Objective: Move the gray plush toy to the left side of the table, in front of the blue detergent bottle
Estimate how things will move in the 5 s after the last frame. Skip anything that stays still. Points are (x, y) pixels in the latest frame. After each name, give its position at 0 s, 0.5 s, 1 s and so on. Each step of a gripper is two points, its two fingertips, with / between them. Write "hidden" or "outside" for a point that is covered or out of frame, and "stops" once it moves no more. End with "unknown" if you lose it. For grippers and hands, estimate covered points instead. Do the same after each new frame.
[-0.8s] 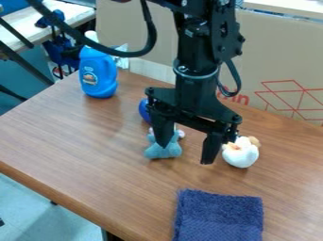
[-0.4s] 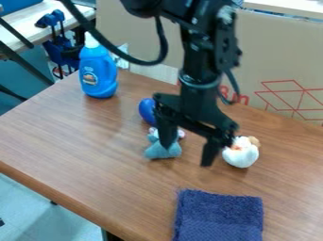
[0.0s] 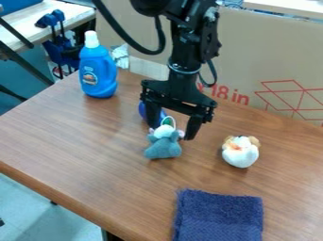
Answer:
gray plush mouse toy: (164, 143) (164, 143) (161, 144) (160, 144) (159, 144) (162, 136) (174, 123) (141, 143) (90, 165) (65, 157) (56, 154)
black robot gripper: (154, 128)/(188, 139) (153, 142)/(188, 152) (149, 153)/(183, 162) (150, 154)/(175, 159) (150, 155)/(172, 159) (154, 147)/(175, 151) (164, 133)/(186, 141) (130, 152)/(153, 163) (78, 175)/(103, 185) (52, 169)/(80, 176) (46, 166)/(72, 167)

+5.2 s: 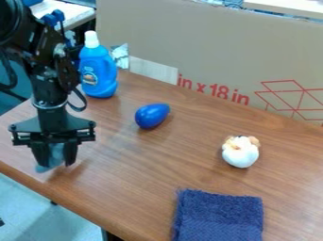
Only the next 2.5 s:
gray plush mouse toy: (53, 153) (66, 143) (70, 139) (80, 137) stops
black robot gripper: (44, 167)/(69, 165) (57, 153)/(83, 149) (51, 146)/(88, 137) (51, 117)/(90, 109) (118, 132)/(158, 143) (143, 139)/(182, 157)

